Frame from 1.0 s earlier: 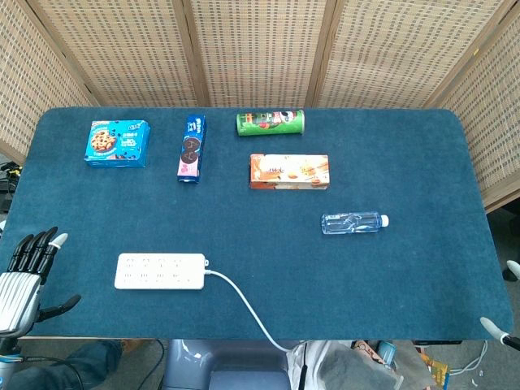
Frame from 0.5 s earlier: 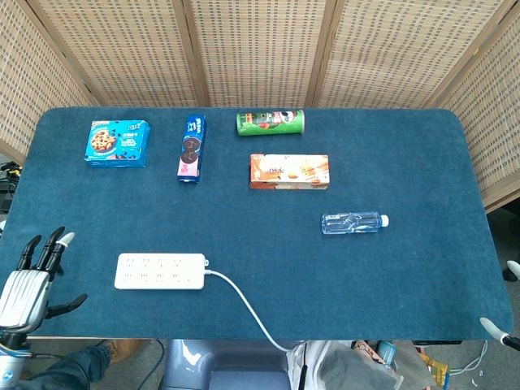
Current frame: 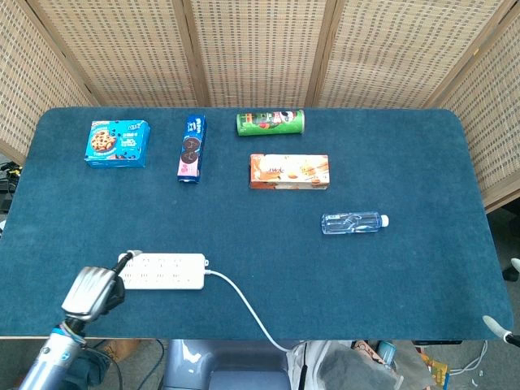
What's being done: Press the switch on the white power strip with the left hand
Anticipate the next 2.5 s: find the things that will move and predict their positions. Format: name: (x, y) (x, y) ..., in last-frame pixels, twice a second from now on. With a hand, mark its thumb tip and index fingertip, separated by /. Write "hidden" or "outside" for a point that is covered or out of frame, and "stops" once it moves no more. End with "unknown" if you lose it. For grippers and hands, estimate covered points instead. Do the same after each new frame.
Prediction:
left robot hand: (119, 280)/(141, 253) (154, 280)/(174, 259) (167, 285)/(186, 266) (170, 288)/(190, 270) (161, 277)/(182, 256) (145, 261)/(169, 236)

